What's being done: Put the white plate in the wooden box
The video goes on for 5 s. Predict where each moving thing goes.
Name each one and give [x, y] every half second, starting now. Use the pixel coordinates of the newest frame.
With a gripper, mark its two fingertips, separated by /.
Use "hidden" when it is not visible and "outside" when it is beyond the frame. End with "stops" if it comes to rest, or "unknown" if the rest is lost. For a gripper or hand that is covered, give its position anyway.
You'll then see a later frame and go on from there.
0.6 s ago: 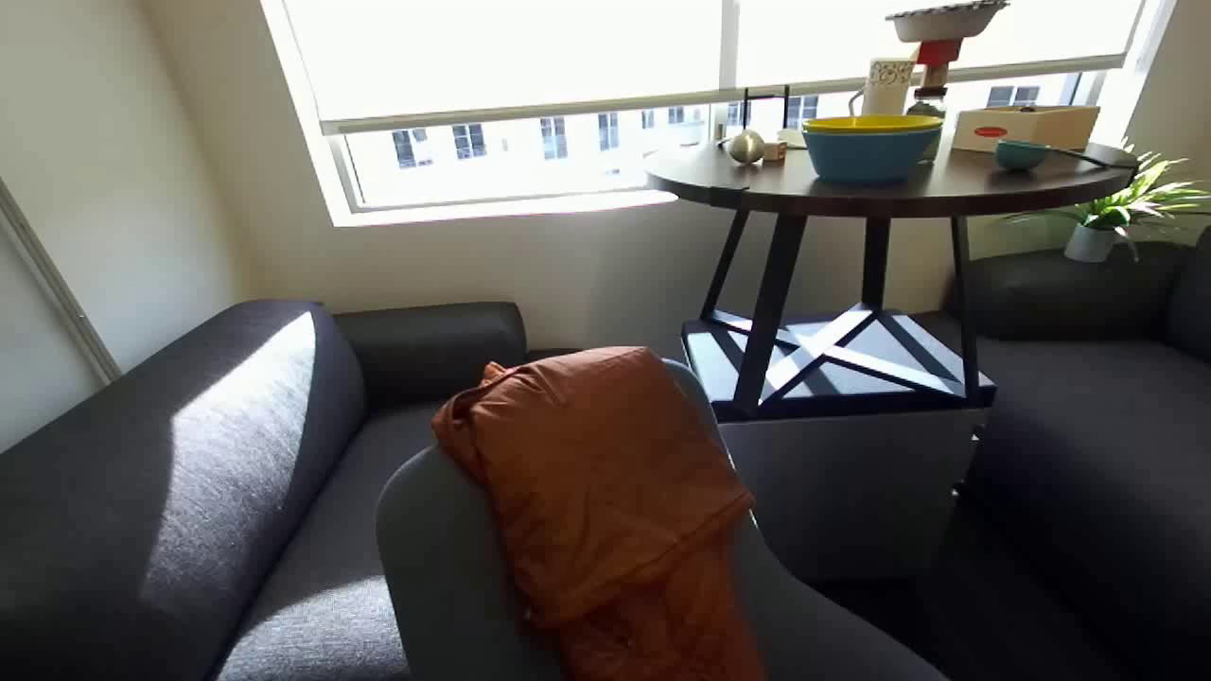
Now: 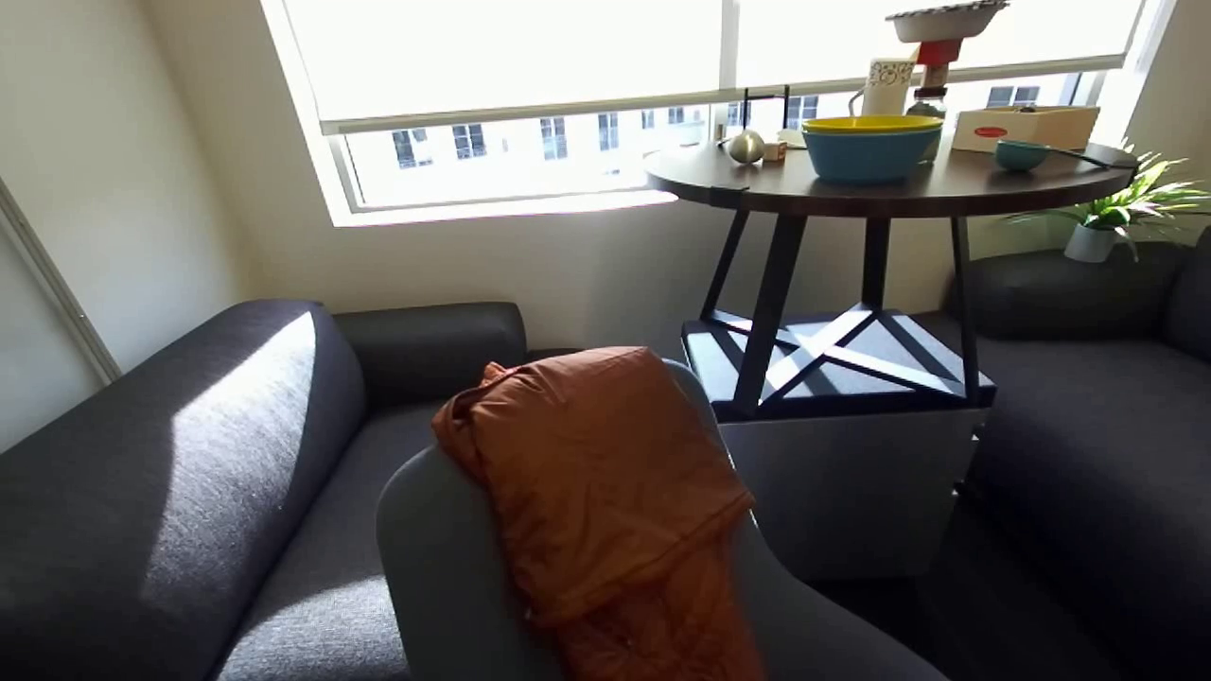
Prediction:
black robot gripper: outside outside outside outside outside outside outside outside [982, 0]/[1020, 9] [983, 2]/[1006, 9] [984, 4]/[992, 8]

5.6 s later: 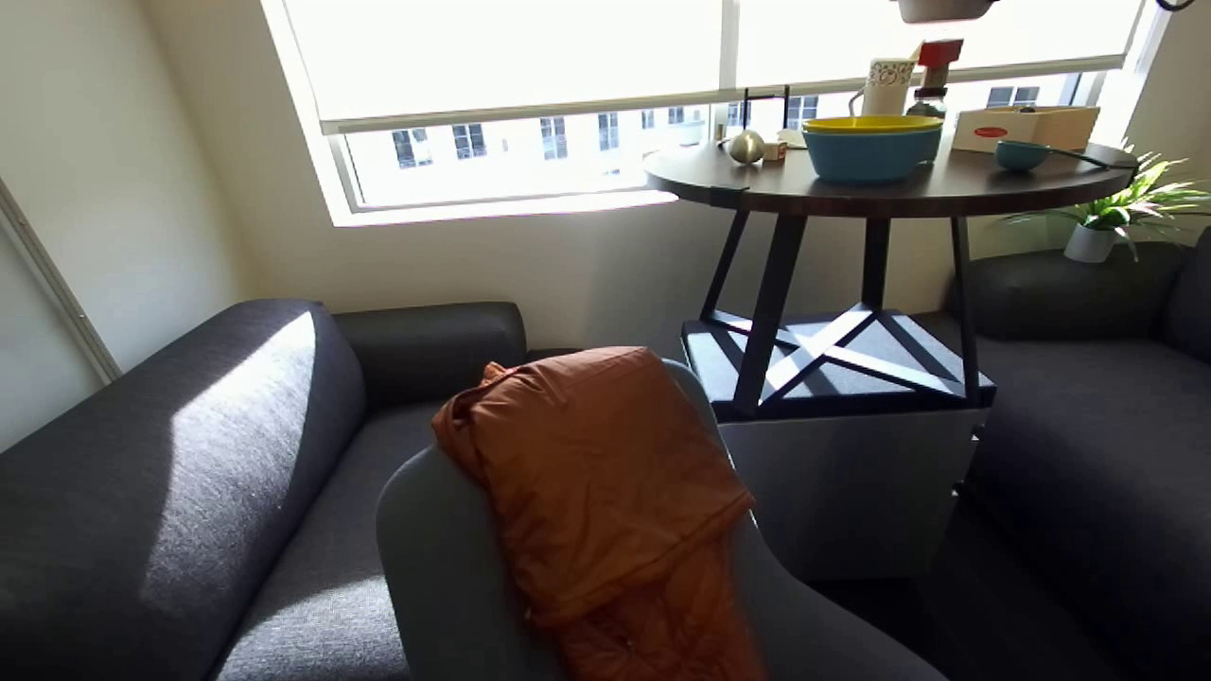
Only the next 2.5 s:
white plate: [944, 4] [1015, 22] [1030, 53] [1040, 86] stops
black robot gripper: outside [1048, 17]/[1056, 21] [1053, 46]/[1062, 50] [1059, 77]/[1068, 81] outside outside

